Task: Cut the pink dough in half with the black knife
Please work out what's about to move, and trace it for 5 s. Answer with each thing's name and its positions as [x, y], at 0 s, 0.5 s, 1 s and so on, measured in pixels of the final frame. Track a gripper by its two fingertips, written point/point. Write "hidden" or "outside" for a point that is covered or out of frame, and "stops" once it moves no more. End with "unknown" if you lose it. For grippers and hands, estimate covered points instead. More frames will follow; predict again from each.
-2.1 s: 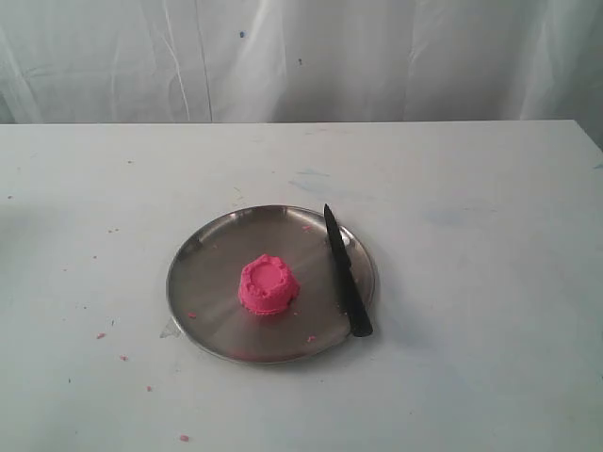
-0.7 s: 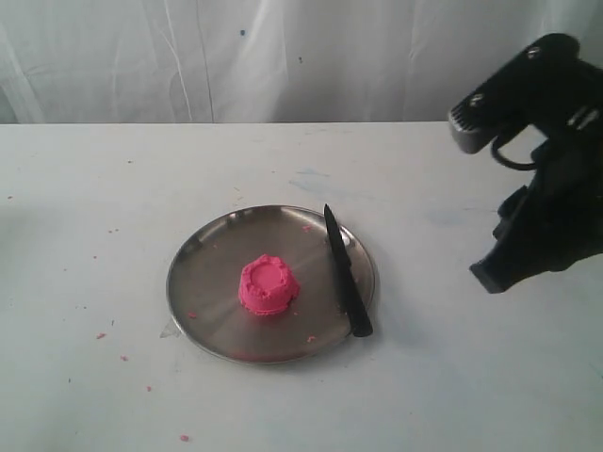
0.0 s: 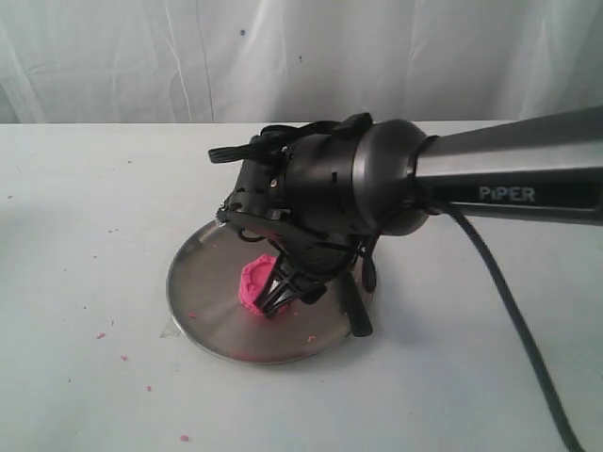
black knife: [346, 273] [346, 273] [346, 273] [344, 271] [340, 259] [333, 258] [326, 257] [285, 283] [304, 290] [313, 295] [308, 296]
robot's right gripper: [321, 282]/[355, 245] [331, 297]/[365, 265] [332, 308]/[365, 277] [342, 300]/[363, 283] [345, 280]/[357, 271] [356, 249]/[369, 241] [350, 254]/[365, 244] [291, 307]/[306, 298] [315, 313]/[330, 306] [314, 324]/[327, 320] [314, 313]/[327, 309]

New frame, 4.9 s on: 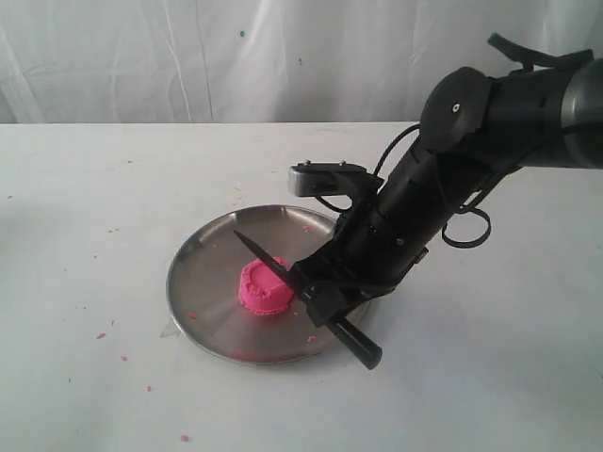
black knife: [307, 299] [310, 285] [306, 282] [301, 282] [298, 287] [300, 297] stops
robot's left gripper: outside outside [34, 211]/[36, 210] [132, 172]/[134, 170] [213, 178]/[215, 177] [241, 201]/[243, 200] [257, 225]/[259, 224] [266, 230]/[268, 228] [260, 247]/[262, 246] [259, 247]/[261, 246] [265, 200]/[267, 199]
robot's right gripper: [312, 319]/[325, 315] [314, 300]/[326, 296] [314, 302]/[326, 298] [303, 313]/[316, 310] stops

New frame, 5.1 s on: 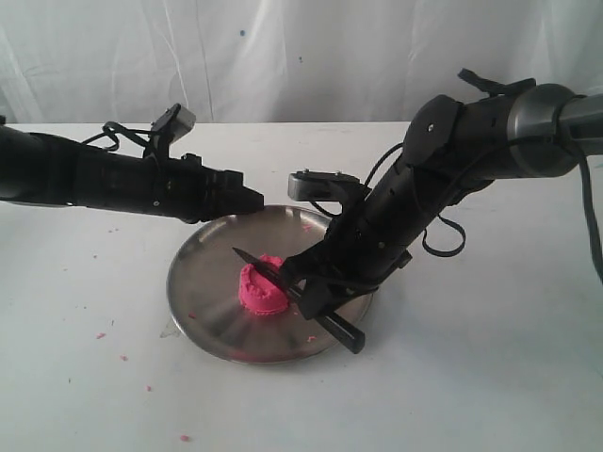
black knife: [299, 298] [298, 304] [298, 305] [297, 305] [297, 304] [300, 304] [303, 304] [306, 307] stops
robot's left gripper: [264, 205]/[266, 204] [261, 217]/[262, 216] [257, 232]/[259, 231] [258, 256]/[260, 256] [256, 263]/[258, 262] [251, 271]/[253, 270] [239, 254]/[241, 253] [231, 226]/[233, 225] [248, 244]/[250, 243] [260, 244]/[262, 244] [262, 257]/[264, 257]
robot's right gripper: [302, 312]/[314, 309] [301, 323]/[313, 321] [301, 325]/[313, 323] [301, 325]/[313, 323] [300, 325]/[312, 323] [303, 332]/[316, 330] [304, 320]/[316, 318] [310, 326]/[322, 324] stops

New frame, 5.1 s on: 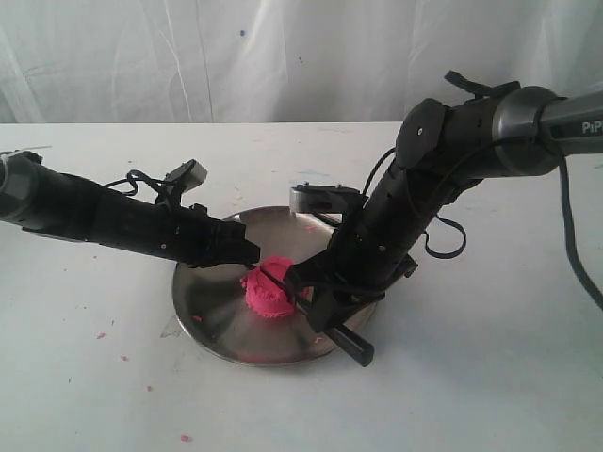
black knife: [308, 310] [307, 315] [306, 319] [309, 317] [316, 325] [326, 334] [339, 349] [336, 360] [334, 356] [344, 343] [353, 324]
robot's left gripper: [262, 258]/[264, 257] [262, 257]/[264, 257] [262, 257]/[264, 257] [262, 257]/[264, 257] [261, 259]/[263, 258] [265, 251]/[267, 250] [268, 237]/[270, 236] [263, 213]/[265, 213] [261, 207]/[263, 206] [250, 202]/[252, 201] [220, 187]/[222, 187]
robot's right gripper: [311, 325]/[323, 323] [311, 336]/[324, 334] [312, 343]/[324, 341] [310, 332]/[322, 330] [319, 349]/[331, 347] [333, 358]/[346, 355] [349, 375]/[362, 371] [343, 382]/[356, 377] [335, 388]/[348, 382] [349, 377]/[362, 370] [365, 357]/[378, 351]

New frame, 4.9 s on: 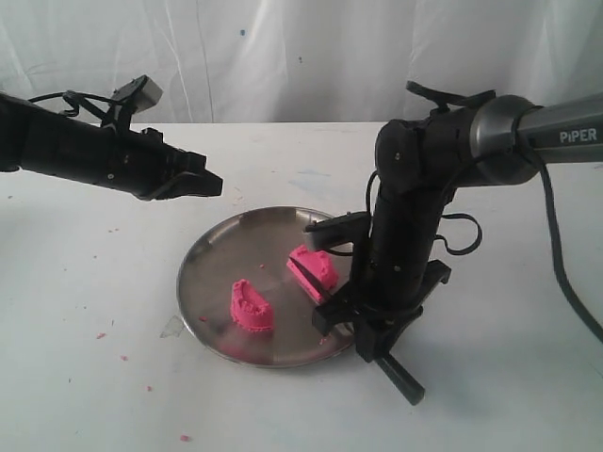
black knife: [356, 330] [342, 300] [314, 294] [291, 298] stops
robot's left gripper: [223, 188]/[225, 187] [212, 165]/[214, 164] [163, 154]/[166, 153] [132, 147]/[135, 146] [127, 153]/[130, 153] [121, 142]/[123, 141] [39, 129]/[42, 129] [33, 137]/[36, 137] stops
robot's right gripper: [362, 359]/[375, 354] [343, 331]/[356, 327] [312, 313]/[325, 310] [292, 324]/[304, 321] [291, 315]/[304, 313] [291, 274]/[315, 269] [360, 201]/[360, 200] [470, 216]/[470, 216] [515, 205]/[515, 205] [547, 226]/[547, 226] [601, 317]/[601, 317]

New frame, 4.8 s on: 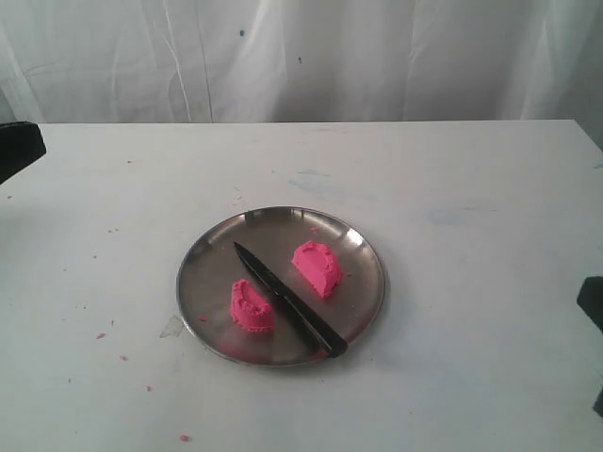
robot's left gripper: [33, 137]/[36, 137] [33, 137]/[36, 137] [33, 137]/[36, 137] [33, 137]/[36, 137] [33, 137]/[36, 137] [13, 176]/[17, 177] outside outside outside outside outside
robot's right gripper: [583, 296]/[583, 296] outside outside stops

